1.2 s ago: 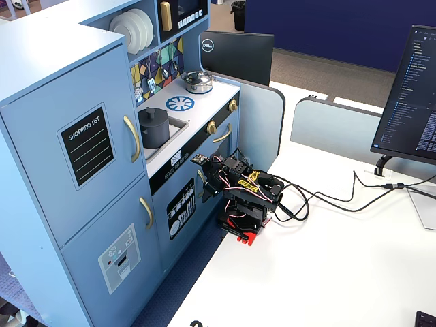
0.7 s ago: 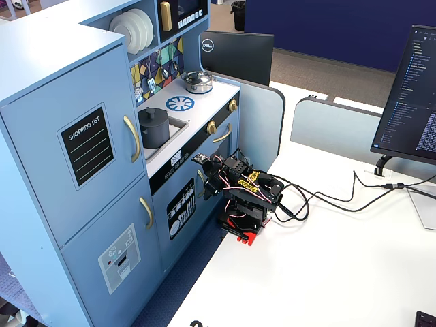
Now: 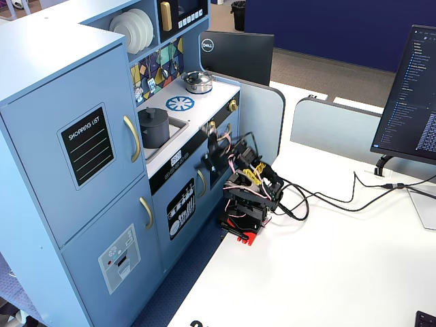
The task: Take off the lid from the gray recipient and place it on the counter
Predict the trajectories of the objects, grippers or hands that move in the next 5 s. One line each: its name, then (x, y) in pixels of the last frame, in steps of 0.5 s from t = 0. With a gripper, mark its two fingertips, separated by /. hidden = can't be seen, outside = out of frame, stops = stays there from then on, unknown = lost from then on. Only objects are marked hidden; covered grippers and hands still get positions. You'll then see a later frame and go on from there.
gray pot lid: (153, 117) (153, 117) (153, 117) (153, 117) (153, 117) (160, 108) (168, 97) (180, 102) (190, 107) stops
black robot gripper: (195, 168)/(201, 161) (173, 141)/(181, 135) (155, 121)/(164, 114) (149, 120)/(157, 113) (144, 120)/(149, 113) (151, 109)/(155, 103) (161, 95)/(165, 91) (174, 100)/(178, 97) (185, 105)/(190, 102) (184, 110)/(190, 106) (180, 106)/(192, 103)

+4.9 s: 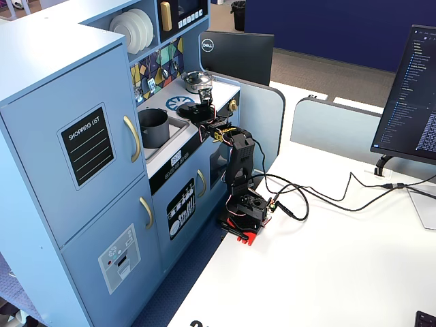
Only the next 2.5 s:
black robot gripper: (179, 109)/(191, 105) (182, 96)/(198, 94) (188, 145)/(199, 141) (198, 192)/(196, 187) (206, 201)/(204, 198) (204, 202)/(202, 200)

